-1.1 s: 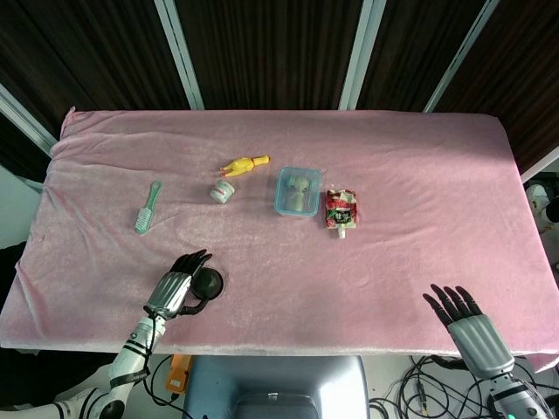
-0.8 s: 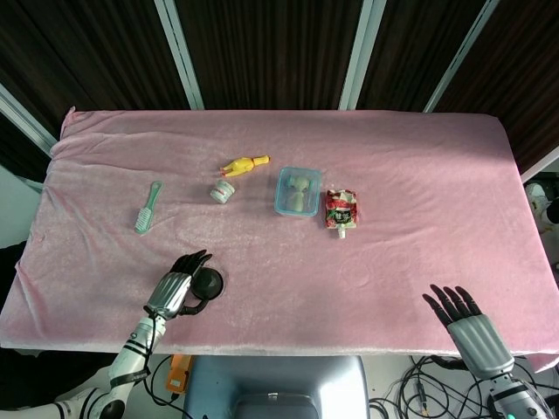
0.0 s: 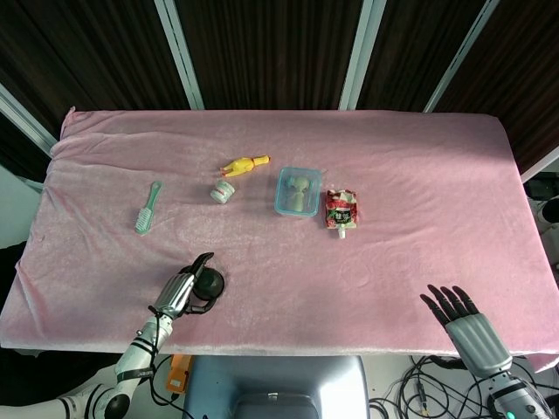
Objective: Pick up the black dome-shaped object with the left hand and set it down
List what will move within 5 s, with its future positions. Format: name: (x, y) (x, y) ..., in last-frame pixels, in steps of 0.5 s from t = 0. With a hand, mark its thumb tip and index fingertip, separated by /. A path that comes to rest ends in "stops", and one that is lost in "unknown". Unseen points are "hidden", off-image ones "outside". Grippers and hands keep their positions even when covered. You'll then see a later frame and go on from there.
black dome-shaped dice cup: (208, 284) (211, 287) (197, 272) (190, 267) (195, 273) (171, 256) (167, 254) (190, 271) (198, 283) stops
black round dice tray: (209, 284) (211, 287) (199, 273) (192, 267) (198, 274) (174, 257) (169, 255) (192, 272) (199, 284) stops
left robot hand: (215, 298)/(214, 253) (216, 302)/(219, 261) (204, 290)/(209, 247) (196, 283)/(202, 246) (201, 290)/(206, 252) (177, 272)/(182, 237) (174, 270)/(178, 236) (196, 287)/(199, 252) (204, 298)/(208, 266) (202, 302)/(208, 261) (196, 300)/(204, 256)

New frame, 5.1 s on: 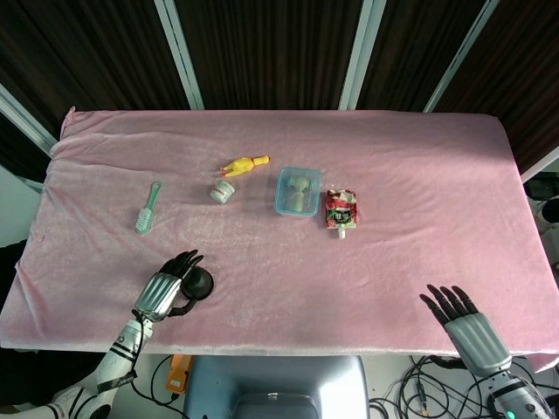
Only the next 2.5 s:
black dome-shaped dice cup: (197, 284) (197, 284) (199, 285) (185, 280) (166, 274) (164, 281)
left robot hand: (195, 299)/(204, 256) (196, 300)/(206, 262) (198, 301)/(206, 268) (185, 296)/(193, 265) (168, 290)/(176, 261) (162, 296)/(173, 260)

